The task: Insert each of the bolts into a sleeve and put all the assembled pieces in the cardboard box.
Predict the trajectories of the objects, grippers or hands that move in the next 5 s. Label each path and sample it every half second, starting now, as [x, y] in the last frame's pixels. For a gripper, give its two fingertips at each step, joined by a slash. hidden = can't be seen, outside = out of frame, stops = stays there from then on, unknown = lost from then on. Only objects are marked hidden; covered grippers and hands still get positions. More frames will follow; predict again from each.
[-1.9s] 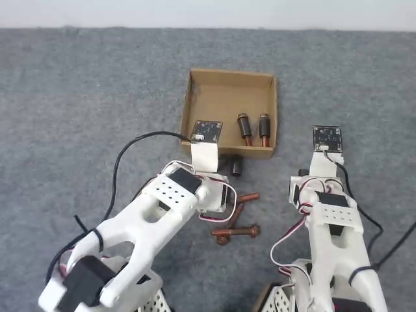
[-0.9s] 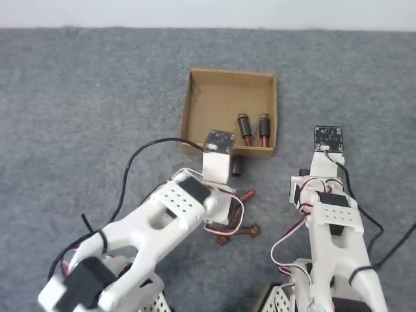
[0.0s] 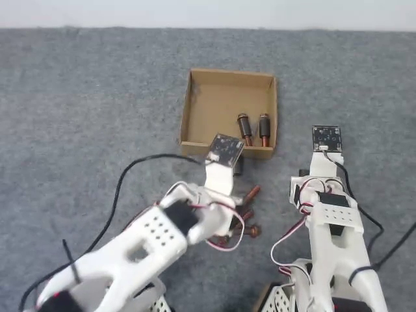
copper bolt: [244, 203] [244, 203] [240, 200] [230, 183] [218, 174] hidden [218, 171] [218, 171] [218, 170] [217, 170] [206, 174]
left gripper: [222, 207]/[233, 212] [231, 209]/[242, 214] [232, 203]/[242, 209] [213, 185]/[223, 188] [202, 174]/[216, 173] [204, 175]/[221, 173] [202, 169]/[219, 167] [200, 168]/[218, 166] [201, 168]/[219, 165] [200, 169]/[218, 165] [193, 169]/[209, 165]

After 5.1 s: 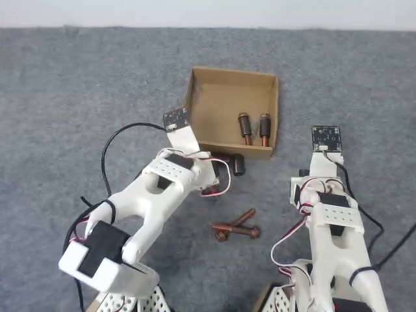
copper bolt: [203, 175] [185, 183] [181, 184] [178, 183] [178, 182] [179, 183] [182, 182] [181, 181] [175, 174] [164, 166] [155, 159]
left gripper: [191, 169]/[207, 164] [172, 171]/[188, 168] [169, 171]/[185, 168] [170, 170]/[186, 168] [171, 168]/[186, 168] [174, 170]/[188, 169] [176, 168]/[189, 168] [176, 166]/[185, 166] [170, 160]/[178, 159] [158, 155]/[167, 153] [148, 149]/[157, 146]
right gripper: [303, 177]/[315, 177] [303, 177]/[315, 177] [303, 177]/[315, 177] [303, 177]/[315, 177] [303, 177]/[315, 177] [303, 177]/[315, 177] [303, 177]/[315, 177] [303, 177]/[315, 177] [302, 171]/[314, 172] [299, 161]/[312, 162] [295, 147]/[308, 147]

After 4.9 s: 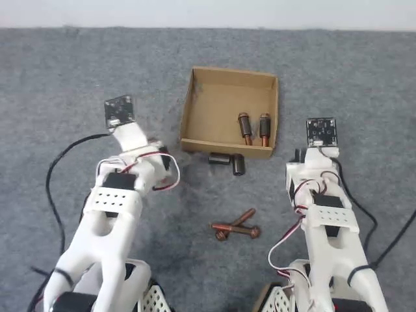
copper bolt: [156, 160] [148, 158] [141, 158] [141, 157] [141, 157] [141, 157] [140, 153] [136, 132] [141, 106] [169, 117] [185, 133]
black sleeve: [304, 157] [288, 128] [271, 116] [256, 115] [232, 134] [210, 162] [202, 169] [202, 169] [202, 170] [199, 172] [199, 172]
left gripper: [150, 150]/[159, 148] [140, 147]/[149, 144] [131, 148]/[140, 144] [131, 147]/[140, 143] [131, 146]/[140, 142] [131, 146]/[140, 142] [131, 142]/[139, 139] [127, 122]/[136, 119] [133, 95]/[142, 92] [162, 107]/[172, 106] [179, 123]/[188, 123]
right gripper: [297, 153]/[310, 153] [281, 129]/[294, 128] [265, 118]/[278, 116] [250, 118]/[263, 115] [225, 138]/[239, 133] [204, 166]/[216, 160] [197, 173]/[209, 166] [197, 173]/[209, 166] [196, 174]/[209, 167] [194, 176]/[206, 169] [194, 177]/[205, 169]

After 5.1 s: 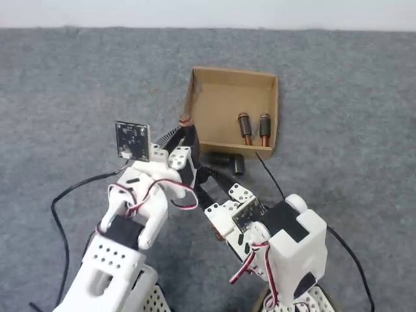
copper bolt: [187, 136] [184, 142] [186, 145] [189, 150] [192, 154] [194, 159] [198, 161] [202, 163] [205, 165] [207, 166] [209, 166]
black sleeve: [199, 172] [199, 172] [201, 171] [202, 170] [203, 170] [203, 169] [206, 169] [208, 169] [209, 168] stops
left gripper: [181, 127]/[191, 127] [178, 135]/[189, 134] [180, 139]/[191, 137] [183, 144]/[193, 143] [185, 149]/[196, 149] [188, 155]/[199, 155] [191, 157]/[203, 157] [195, 159]/[207, 160] [198, 160]/[211, 162] [198, 159]/[213, 162] [191, 150]/[212, 153]
right gripper: [194, 177]/[205, 169] [194, 177]/[206, 169] [195, 176]/[207, 167] [196, 175]/[208, 166] [197, 174]/[209, 165] [198, 174]/[210, 164] [200, 173]/[212, 164] [202, 172]/[215, 164] [204, 171]/[217, 164] stops

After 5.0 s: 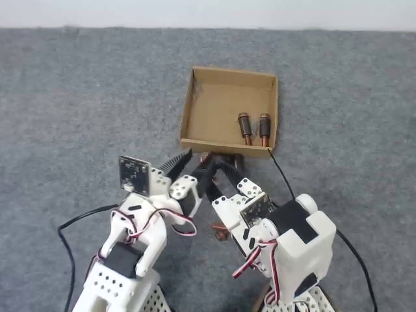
copper bolt: [209, 166] [211, 166] [219, 161] [227, 156] [237, 127] [241, 101] [237, 96] [236, 97] [237, 123] [237, 129] [237, 129]
black sleeve: [210, 166] [211, 164] [218, 159] [225, 153] [236, 123] [240, 96] [236, 92] [234, 93] hidden [236, 126] [236, 126]
left gripper: [191, 150]/[212, 153] [173, 150]/[195, 153] [147, 159]/[169, 158] [122, 168]/[143, 164] [117, 170]/[138, 165] stops
right gripper: [205, 170]/[218, 162] [205, 169]/[219, 162] [212, 163]/[226, 157] [220, 158]/[233, 152] [230, 124]/[244, 118] [233, 95]/[247, 90] [230, 92]/[243, 88] [229, 94]/[242, 91] [231, 122]/[244, 120] [229, 127]/[245, 124] [236, 124]/[252, 121]

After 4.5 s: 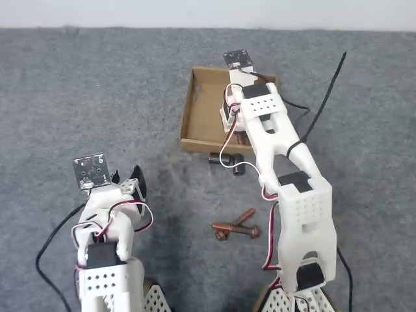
black sleeve: [239, 164] [239, 164] [239, 164] hidden hidden hidden [239, 165] [242, 166] [248, 173] [278, 179] hidden
right gripper: [229, 127]/[245, 124] [236, 124]/[252, 121] [242, 120]/[260, 117] [245, 138]/[262, 134] [242, 164]/[259, 159] [227, 161]/[244, 155] [229, 165]/[247, 160] [235, 168]/[249, 165] [242, 175]/[255, 171] [271, 181]/[284, 180] [283, 185]/[296, 184]

